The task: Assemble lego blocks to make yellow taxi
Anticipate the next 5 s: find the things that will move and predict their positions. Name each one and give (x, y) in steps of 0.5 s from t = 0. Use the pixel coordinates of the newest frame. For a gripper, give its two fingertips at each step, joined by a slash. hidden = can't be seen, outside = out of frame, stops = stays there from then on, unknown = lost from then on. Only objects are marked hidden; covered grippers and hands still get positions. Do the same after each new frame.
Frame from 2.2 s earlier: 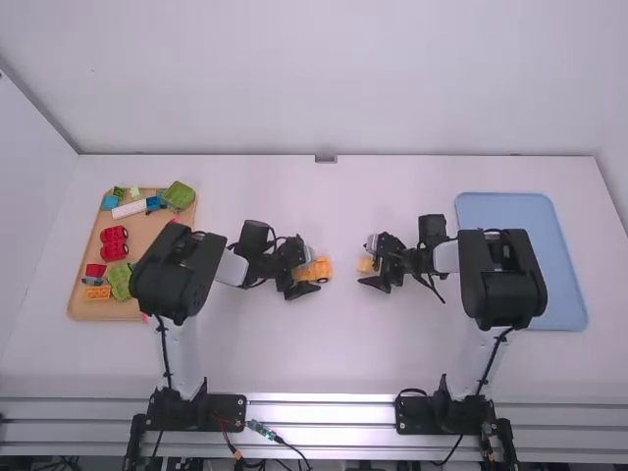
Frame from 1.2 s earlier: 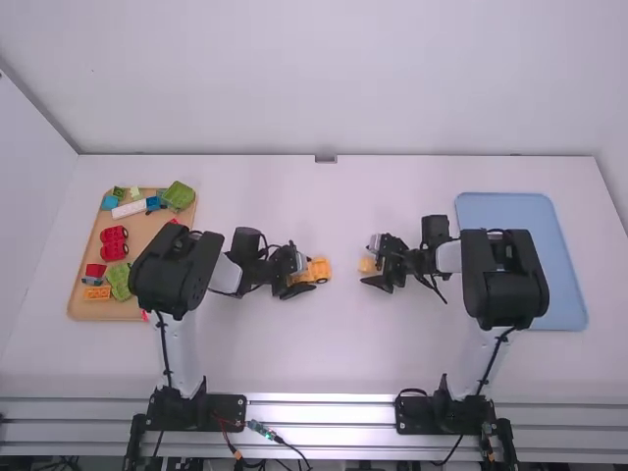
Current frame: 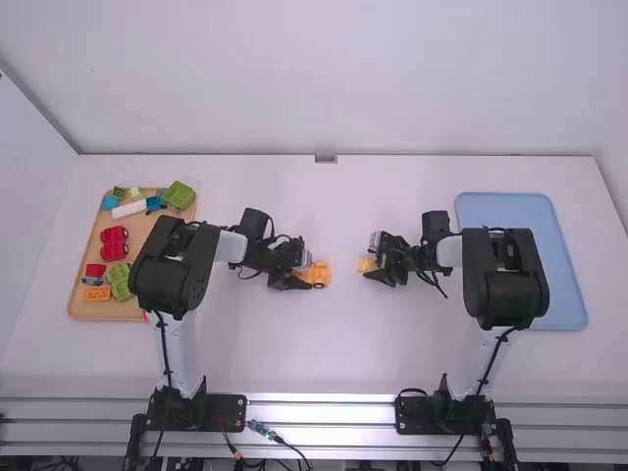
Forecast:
rounded yellow lego block: (367, 265) (367, 265) (367, 265) (367, 265) (363, 264) (347, 266) (332, 267) (330, 266) stops
robot's right gripper: (364, 274)/(368, 252) (361, 274)/(364, 253) (362, 272)/(364, 255) (362, 269)/(364, 260) (360, 270)/(361, 260) (342, 271)/(341, 261) (329, 276)/(327, 266) (327, 270)/(326, 260) (323, 274)/(323, 264) stops

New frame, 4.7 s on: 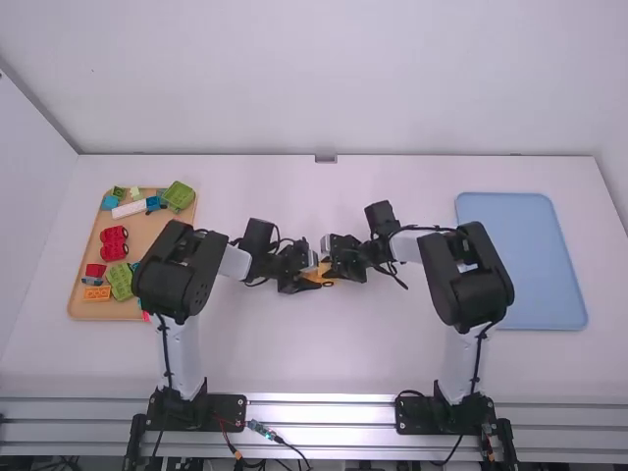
robot's right gripper: (324, 275)/(324, 265) (326, 280)/(325, 261) (332, 283)/(332, 249) (329, 262)/(329, 262) (329, 264)/(329, 264) (329, 265)/(329, 265) (323, 269)/(323, 269) (329, 274)/(329, 274) (338, 275)/(338, 275) (346, 268)/(345, 233) (339, 271)/(340, 236)

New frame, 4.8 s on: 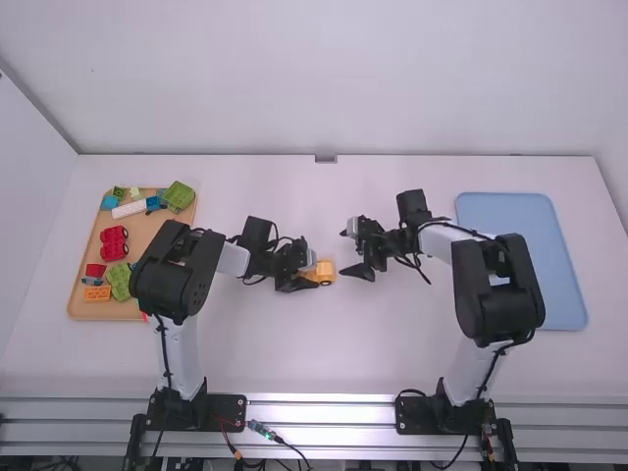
robot's left gripper: (316, 266)/(317, 285) (315, 259)/(317, 293) (266, 252)/(280, 285) (147, 235)/(186, 235) (150, 242)/(176, 239) (158, 243)/(175, 241) (161, 246)/(176, 245) (159, 244)/(175, 242) stops
robot's right gripper: (340, 271)/(341, 235) (339, 271)/(341, 236) (337, 263)/(342, 228) (333, 252)/(348, 222) stops

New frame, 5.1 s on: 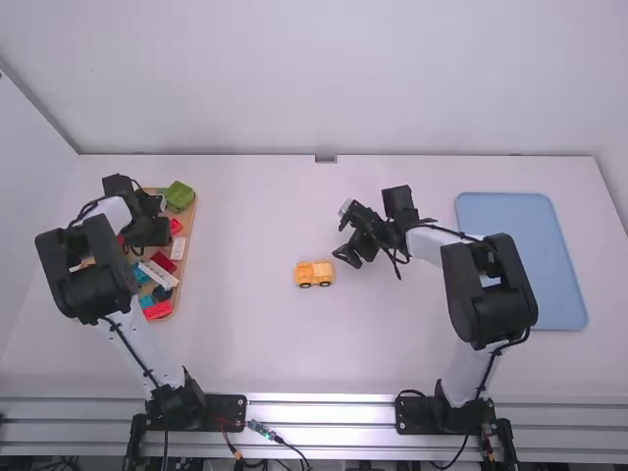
robot's left gripper: (158, 240)/(171, 240) (160, 240)/(171, 240) (162, 241)/(170, 241) (163, 232)/(170, 232) (231, 197)/(237, 202) (287, 234)/(290, 242) (291, 245)/(294, 252) (293, 239)/(296, 247) (296, 236)/(300, 243) (302, 235)/(305, 242) (306, 232)/(309, 240)
robot's right gripper: (335, 253)/(351, 224) (335, 253)/(351, 224) (335, 252)/(351, 223) (334, 250)/(352, 223) (338, 225)/(354, 204) (337, 231)/(345, 212) (329, 237)/(333, 217) (311, 246)/(313, 227) (308, 242)/(311, 228) stops

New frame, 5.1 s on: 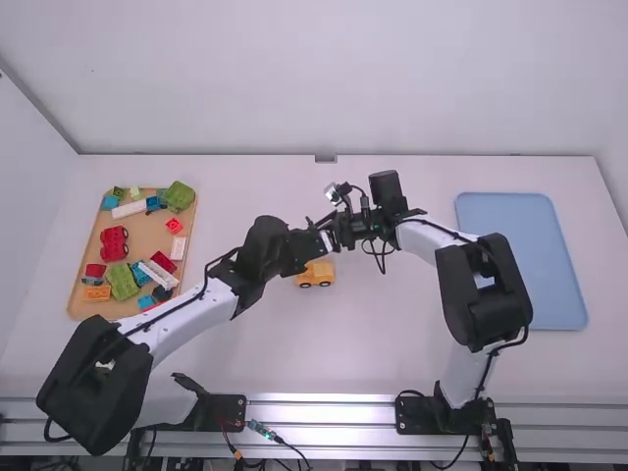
yellow lego brick: hidden hidden hidden (334, 226) (332, 232) (329, 236) stops
robot's left gripper: (306, 232)/(309, 240) (306, 231)/(309, 238) (298, 209)/(317, 246) (286, 202)/(309, 240) (298, 209)/(310, 246) (310, 215)/(320, 249) (319, 221)/(328, 256) (320, 225)/(327, 250) (322, 226)/(327, 246) (325, 233)/(327, 244) (325, 233)/(327, 243)
robot's right gripper: (305, 240)/(308, 231) (306, 237)/(308, 233) (310, 234)/(312, 230) (337, 226)/(338, 220) (338, 233)/(337, 224) (335, 239)/(334, 229) (330, 242)/(328, 232) (330, 243)/(328, 233) (330, 243)/(329, 233) (331, 242)/(329, 233) (332, 249)/(328, 226)

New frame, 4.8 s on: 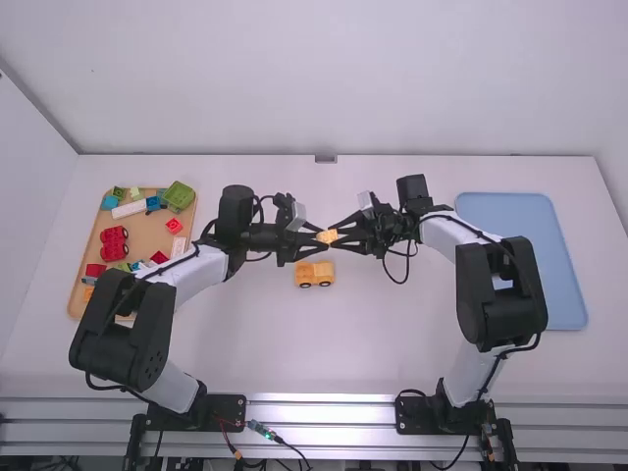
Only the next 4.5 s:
yellow lego brick: (327, 236) (320, 235) (300, 252) (280, 268) (274, 273) (277, 271) (284, 270) (294, 271) (301, 271) (303, 270)
robot's left gripper: (325, 234)/(327, 244) (317, 231)/(319, 241) (271, 258)/(273, 269) (267, 270)/(269, 281) (274, 272)/(275, 283) (277, 266)/(278, 277) (285, 265)/(286, 276) (290, 266)/(291, 276) (303, 268)/(304, 278) (302, 265)/(303, 275)
robot's right gripper: (331, 242)/(329, 233) (336, 251)/(332, 213) (353, 242)/(359, 211) (349, 254)/(356, 223) (351, 258)/(356, 226) (349, 267)/(355, 232) (329, 284)/(332, 247) (321, 290)/(319, 256) (319, 285)/(318, 253) (314, 286)/(315, 266)

